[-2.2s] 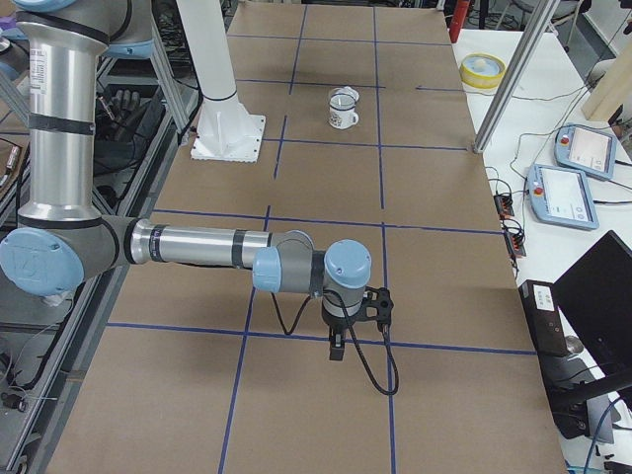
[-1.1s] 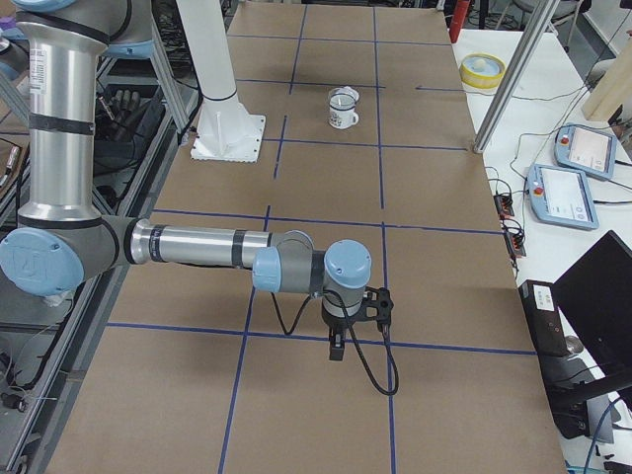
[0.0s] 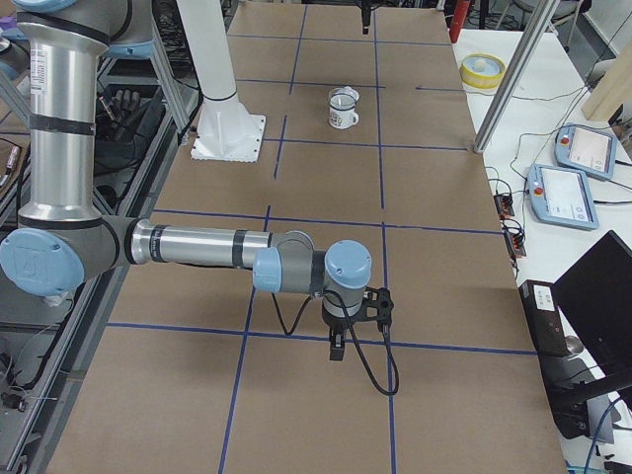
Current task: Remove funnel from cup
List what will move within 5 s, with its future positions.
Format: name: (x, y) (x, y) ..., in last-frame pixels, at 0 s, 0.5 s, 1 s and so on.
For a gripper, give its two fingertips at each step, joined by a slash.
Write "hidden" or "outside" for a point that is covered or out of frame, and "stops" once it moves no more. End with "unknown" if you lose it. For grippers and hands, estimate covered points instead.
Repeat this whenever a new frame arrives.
clear glass funnel: (342, 102) (342, 102) (342, 102) (342, 102) (342, 100) (343, 86) (345, 73) (361, 70) (386, 74) (408, 79) (405, 91)
robot's left gripper: (361, 28)/(362, 39) (349, 60)/(351, 72) (346, 87)/(349, 100) (341, 103)/(343, 115) (341, 110)/(342, 112) (341, 107)/(341, 107) (340, 88)/(340, 88) (365, 61)/(365, 61) (398, 67)/(398, 68) (415, 78)/(415, 78) (410, 88)/(411, 88)

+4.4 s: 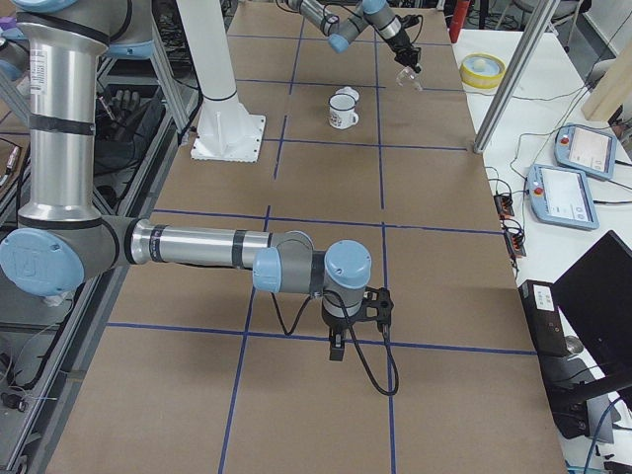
clear glass funnel: (408, 78) (405, 90) (404, 96) stops
robot's left gripper: (415, 76)/(415, 76) (411, 88)/(411, 87) (409, 91)/(410, 90) (405, 93)/(412, 90) (400, 90)/(413, 84) (380, 82)/(392, 82) (356, 80)/(363, 87) (347, 83)/(351, 92) (344, 82)/(346, 93) (344, 86)/(347, 96) (345, 89)/(347, 97)

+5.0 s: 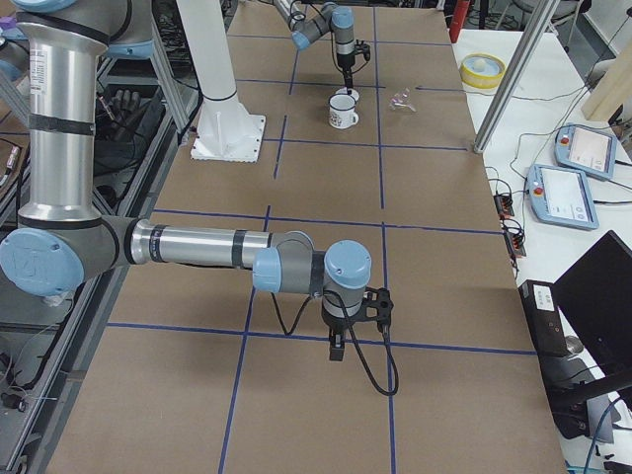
white lid with knob: (347, 95) (349, 83) (352, 72) (353, 65) (350, 75) (347, 90) (345, 95) stops
robot's left gripper: (345, 89)/(347, 97) (346, 91)/(347, 96) (350, 80)/(351, 84) (352, 56)/(354, 60) (349, 70)/(352, 74) (346, 88)/(349, 92) (343, 92)/(345, 96) (342, 91)/(345, 96) (342, 92)/(345, 96) (342, 89)/(346, 97) (341, 86)/(347, 96)

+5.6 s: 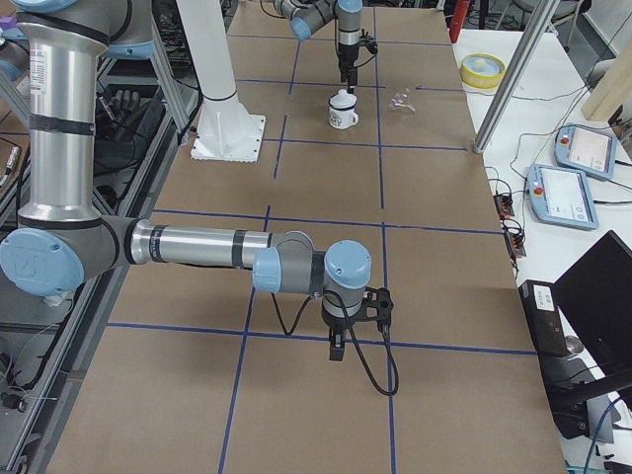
robot's left gripper: (342, 86)/(348, 96) (348, 95)/(355, 105) (352, 101)/(360, 110) (352, 101)/(360, 111) (351, 104)/(358, 113) (350, 105)/(357, 115) (350, 99)/(358, 108) (357, 68)/(362, 76) (377, 38)/(377, 48) (381, 13)/(378, 23) outside/(367, 9)

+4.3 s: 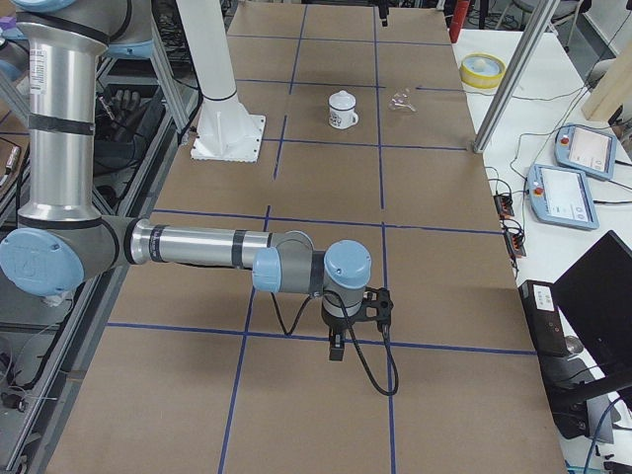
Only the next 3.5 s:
robot's left gripper: (383, 20)/(382, 30) (374, 6)/(371, 16) outside/(359, 3) outside/(353, 1) outside/(351, 2) stops

